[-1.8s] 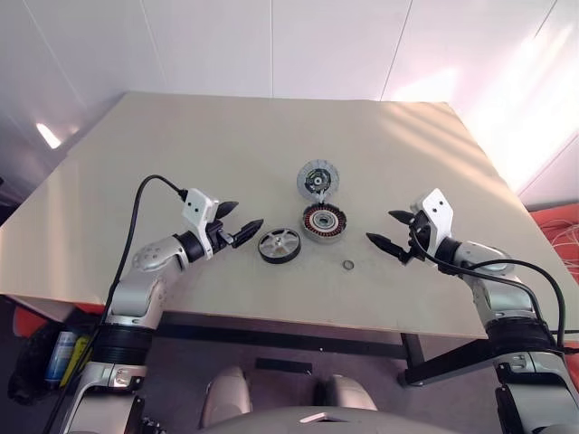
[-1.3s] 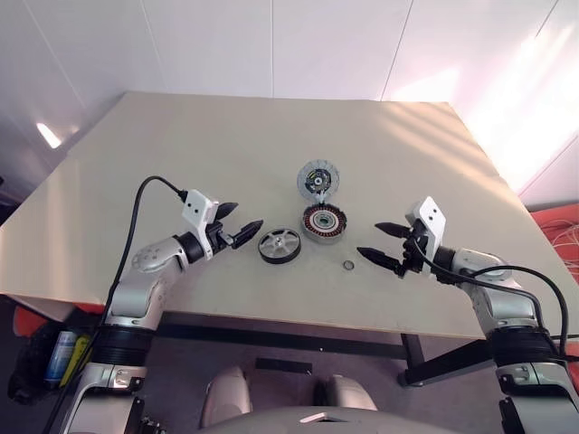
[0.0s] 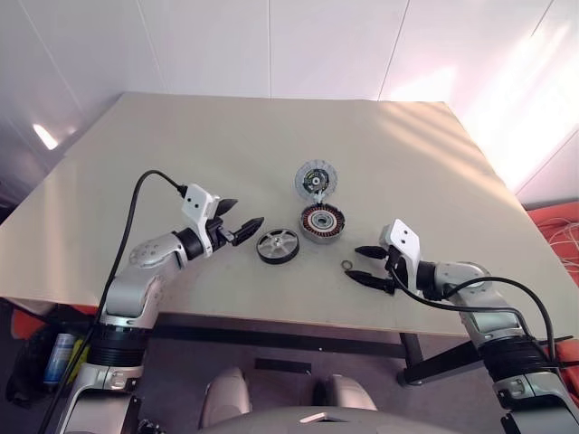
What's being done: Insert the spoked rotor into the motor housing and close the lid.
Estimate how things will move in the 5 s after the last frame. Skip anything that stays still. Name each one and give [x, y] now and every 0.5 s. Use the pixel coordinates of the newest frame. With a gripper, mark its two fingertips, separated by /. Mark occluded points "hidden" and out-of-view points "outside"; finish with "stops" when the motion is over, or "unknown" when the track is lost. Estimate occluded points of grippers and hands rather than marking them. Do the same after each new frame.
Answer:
small metal ring: [348, 265] [347, 247] [345, 229] [332, 213] [323, 212] [324, 218] stops
grey motor lid with circuit board: [318, 180] [318, 180] [318, 180] [318, 180] [318, 180] [318, 180] [318, 180] [320, 180] [327, 181] [332, 181] [332, 181]
left gripper: [238, 200]/[265, 217] [234, 199]/[261, 216] [230, 199]/[257, 215] [226, 202]/[251, 217] [222, 202]/[247, 217] [220, 201]/[246, 216] stops
right gripper: [354, 249]/[345, 271] [351, 235]/[344, 252] [348, 222]/[343, 233] [333, 209]/[330, 218] [324, 206]/[320, 216] [325, 211]/[320, 220] [325, 214]/[321, 221] [324, 212]/[319, 220] [322, 208]/[316, 219] [319, 205]/[315, 214] [313, 209]/[310, 212]

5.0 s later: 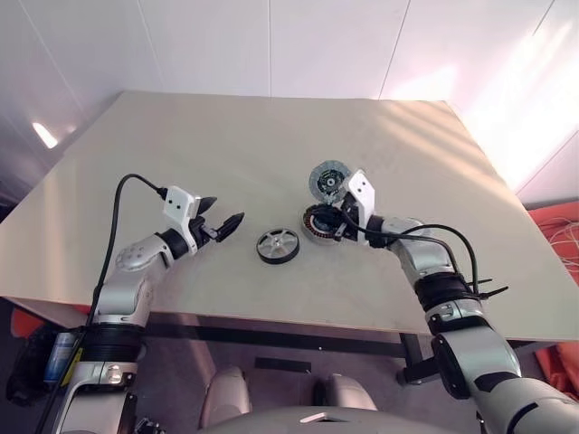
left gripper: [217, 198]/[244, 212] [217, 198]/[244, 212] [216, 197]/[244, 212] [217, 196]/[244, 212] [216, 199]/[243, 214] [214, 201]/[241, 216] [219, 213]/[243, 224] [231, 236]/[251, 238] [250, 236]/[267, 230] [270, 237]/[283, 222] [275, 242]/[285, 228]
right gripper: [313, 209]/[310, 212] [315, 209]/[312, 212] [316, 209]/[313, 212] [316, 206]/[312, 210] [317, 200]/[314, 204] [319, 194]/[316, 198] [324, 191]/[321, 194] [331, 192]/[329, 194] stops

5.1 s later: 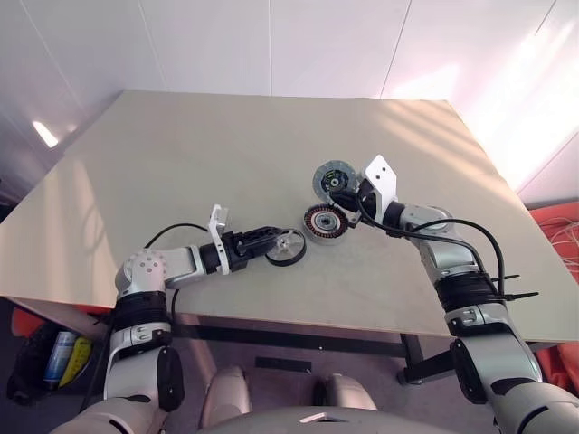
spoked rotor: [285, 247] [285, 248] [288, 250] [291, 250] [293, 247] [292, 246] [294, 245] [295, 245] [294, 245] [291, 233] [314, 207]
left gripper: [275, 243]/[284, 230] [269, 252]/[273, 240] [273, 261]/[279, 247] [275, 268]/[280, 255] [277, 261]/[283, 248] [281, 259]/[290, 244] [283, 255]/[291, 243] [284, 252]/[292, 241] [284, 248]/[291, 238] [282, 236]/[287, 228] [304, 210]/[309, 201]
right gripper: [331, 192]/[329, 194] [331, 191]/[329, 193] [333, 192]/[331, 194] [334, 192]/[332, 194] [334, 192]/[332, 194] [334, 192]/[332, 194] [342, 197]/[340, 201] [355, 207]/[353, 211] [365, 215]/[363, 220] [370, 221]/[368, 225] [376, 225]/[375, 229]

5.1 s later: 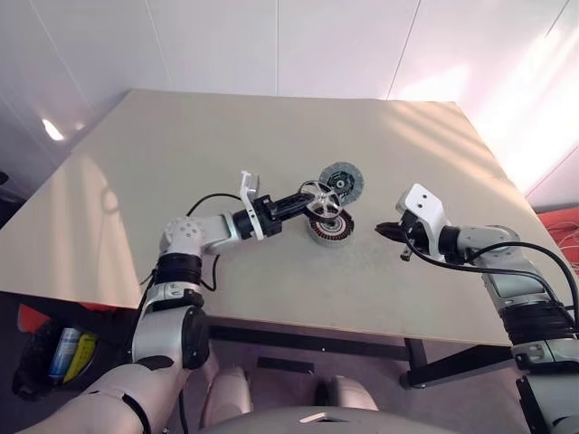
spoked rotor: [320, 202] [334, 210] [334, 218] [334, 219] [333, 219] [332, 220] [332, 221] stops
left gripper: [309, 204]/[315, 196] [324, 211]/[329, 203] [324, 219]/[330, 212] [324, 223]/[330, 213] [303, 206]/[308, 197] [282, 207]/[286, 199] [266, 203]/[268, 196] [252, 197]/[254, 191] [253, 197]/[256, 192] [263, 196]/[266, 196] [266, 194]/[272, 199]
right gripper: [377, 225]/[375, 229] [382, 228]/[380, 231] [383, 227]/[381, 231] [382, 224]/[380, 228] [379, 219]/[377, 222] [323, 207]/[322, 211] [299, 204]/[297, 209] [315, 207]/[313, 211] [328, 206]/[326, 210] [328, 214]/[326, 218] [333, 212]/[331, 216]

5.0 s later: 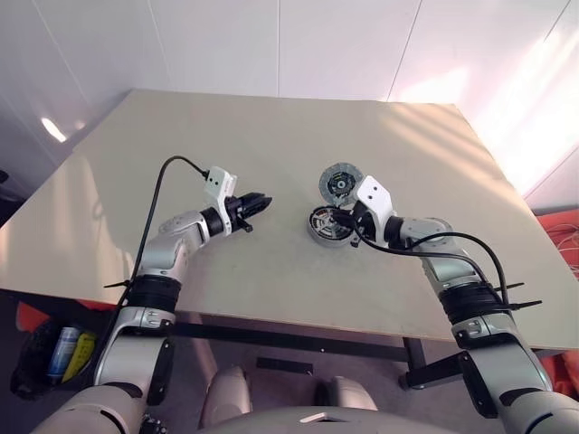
spoked rotor: [330, 224] [329, 223] [330, 222] [330, 222] [328, 222] [326, 222] [321, 221] [314, 220] [307, 214] [308, 219] [306, 224]
round motor housing: [330, 226] [329, 225] [329, 225] [329, 225] [328, 225] [326, 224] [321, 223] [314, 223] [305, 217] [307, 222] [305, 227]
grey motor lid with circuit board: [341, 184] [340, 183] [342, 181] [342, 181] [340, 181] [337, 180] [331, 180] [324, 178] [323, 175] [340, 197] [351, 217]
left gripper: [266, 194]/[272, 199] [266, 196]/[272, 201] [270, 204]/[276, 209] [269, 206]/[275, 212] [267, 206]/[274, 212] [266, 207]/[272, 212] [265, 207]/[272, 211] [265, 206]/[272, 211] [263, 205]/[271, 209] [259, 203]/[267, 207] [256, 203]/[263, 207]
right gripper: [333, 212]/[331, 216] [342, 192]/[339, 195] [342, 203]/[344, 238] [336, 205]/[338, 241] [337, 205]/[341, 240] [337, 206]/[343, 239] [332, 208]/[339, 238] [325, 206]/[332, 237] [311, 200]/[314, 232] [304, 205]/[302, 232] [296, 215]/[292, 233]

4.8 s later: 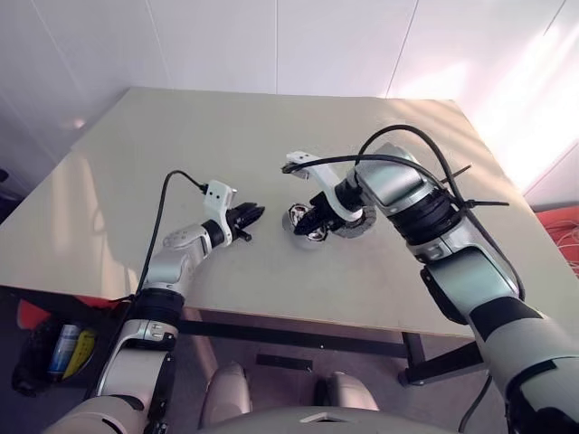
grey motor lid with circuit board: [353, 217] [348, 218] [342, 217] [342, 220] [344, 220] [340, 218] [318, 219] [307, 221] [304, 223] stops
left gripper: [258, 203]/[265, 207] [253, 203]/[261, 206] [252, 203]/[259, 205] [257, 210]/[264, 212] [270, 219]/[276, 222] [270, 215]/[277, 219] [257, 206]/[263, 210] [246, 199]/[253, 202] [250, 201]/[257, 204] stops
right gripper: [300, 214]/[294, 232] [289, 216]/[289, 234] [282, 226]/[279, 240] [260, 160]/[257, 165] [396, 142]/[379, 164] [372, 225]/[367, 229] [327, 214]/[323, 217] [305, 210]/[301, 215] [302, 205]/[296, 214] [299, 201]/[291, 212] [302, 202]/[285, 226]

